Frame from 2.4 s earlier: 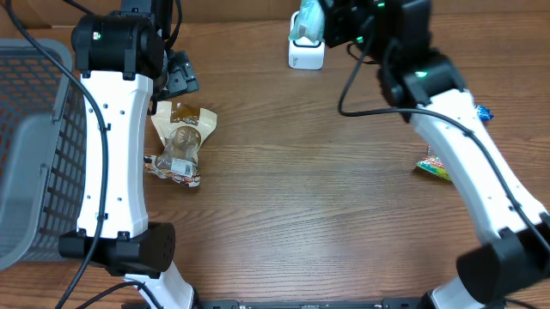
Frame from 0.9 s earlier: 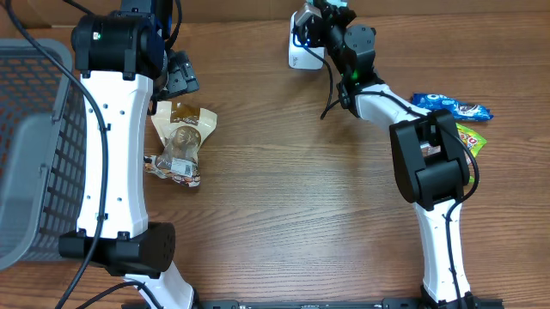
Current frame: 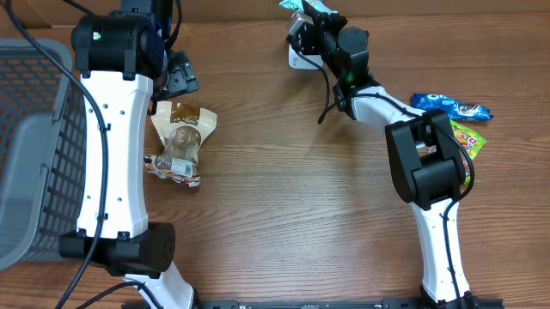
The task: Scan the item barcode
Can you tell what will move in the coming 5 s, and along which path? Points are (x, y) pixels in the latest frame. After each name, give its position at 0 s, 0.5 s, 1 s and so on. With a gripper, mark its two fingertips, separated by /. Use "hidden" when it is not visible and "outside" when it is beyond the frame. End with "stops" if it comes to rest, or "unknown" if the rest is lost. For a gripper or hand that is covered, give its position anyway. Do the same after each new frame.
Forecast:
light teal packet: (307, 4) (306, 6) (304, 11) (302, 15) (300, 17) (299, 17) (300, 16) stops
robot's right gripper: (303, 6)/(303, 5) (301, 6)/(302, 5) (299, 13)/(300, 13) (298, 15)/(299, 14) (297, 17)/(298, 16) (297, 20)/(297, 19) (296, 5)/(297, 5) (293, 13)/(293, 12) stops

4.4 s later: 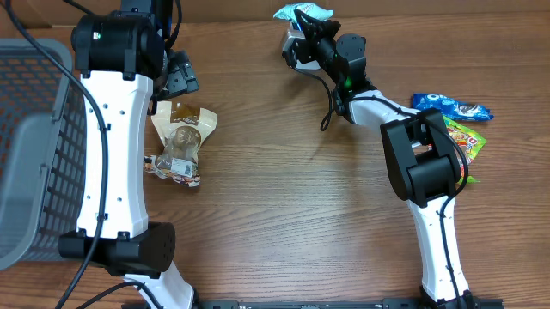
light teal packet: (303, 13) (303, 13) (310, 11) (328, 6) hidden hidden (446, 104) (451, 116) (456, 128) stops
robot's right gripper: (296, 14)/(297, 14) (296, 14)/(296, 13) (292, 18)/(292, 17) (314, 6)/(314, 6) outside (409, 26)/(412, 23) (464, 99)/(467, 99) (447, 119)/(493, 129) (421, 43)/(455, 65) (273, 62)/(302, 68) (178, 132)/(210, 122)

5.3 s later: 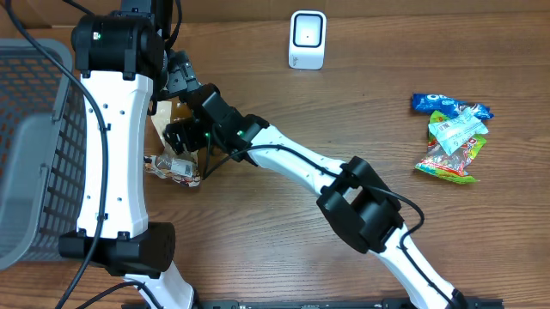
beige and brown snack pouch: (180, 143) (180, 143) (206, 153) (252, 160) (286, 140) (284, 140) (280, 141) (278, 142) (278, 140) stops
robot's right gripper: (166, 135)/(197, 121) (149, 133)/(178, 113) (177, 161)/(198, 142) (243, 150)/(273, 133) (309, 80)/(346, 83) (301, 119)/(335, 129) (291, 124)/(323, 143) (296, 120)/(331, 122) (276, 139)/(308, 132) (276, 140)/(309, 135) (277, 142)/(294, 143)

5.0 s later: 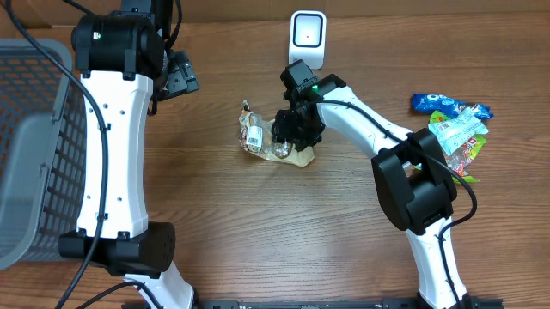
beige and brown snack pouch: (276, 137) (276, 130) (273, 129) (271, 128) (268, 128) (261, 125) (255, 125) (254, 125) (246, 126) (239, 126) (248, 123)
robot's right gripper: (277, 142)/(294, 143) (293, 137)/(293, 137) (283, 125)/(309, 121) (279, 119)/(301, 92) (282, 148)/(295, 121) (279, 140)/(288, 129) (287, 134)/(288, 133) (308, 106)/(335, 111) (267, 118)/(291, 129) (263, 140)/(264, 140) (307, 127)/(309, 128)

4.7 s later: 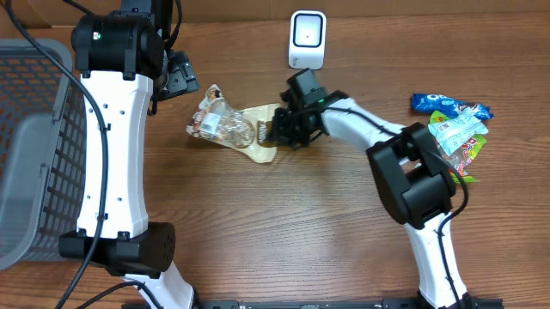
beige and brown snack pouch: (235, 126) (256, 120) (272, 116) (265, 116) (278, 125) stops
robot's right gripper: (272, 138)/(272, 138) (294, 125)/(315, 127) (285, 116)/(307, 119) (299, 122)/(299, 122) (312, 129)/(317, 130) (317, 105)/(340, 111) (279, 105)/(317, 107) (287, 124)/(317, 103) (275, 117)/(293, 86) (290, 148)/(305, 120) (284, 146)/(298, 117)

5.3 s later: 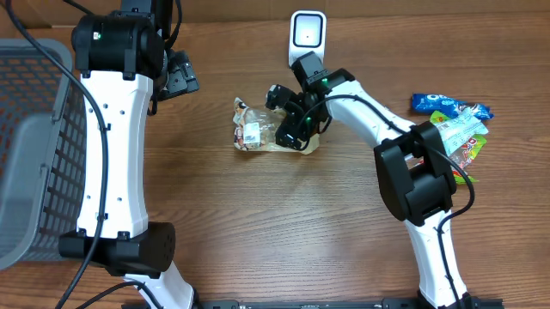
beige and brown snack pouch: (275, 127) (268, 130) (282, 95) (301, 34) (318, 15) (337, 7) (358, 1) (344, 0) (344, 0) hidden hidden
robot's right gripper: (279, 143)/(291, 120) (281, 138)/(282, 137) (293, 112)/(294, 111) (327, 44)/(329, 43) (332, 38)/(334, 39) (336, 33)/(337, 33) outside outside outside outside outside

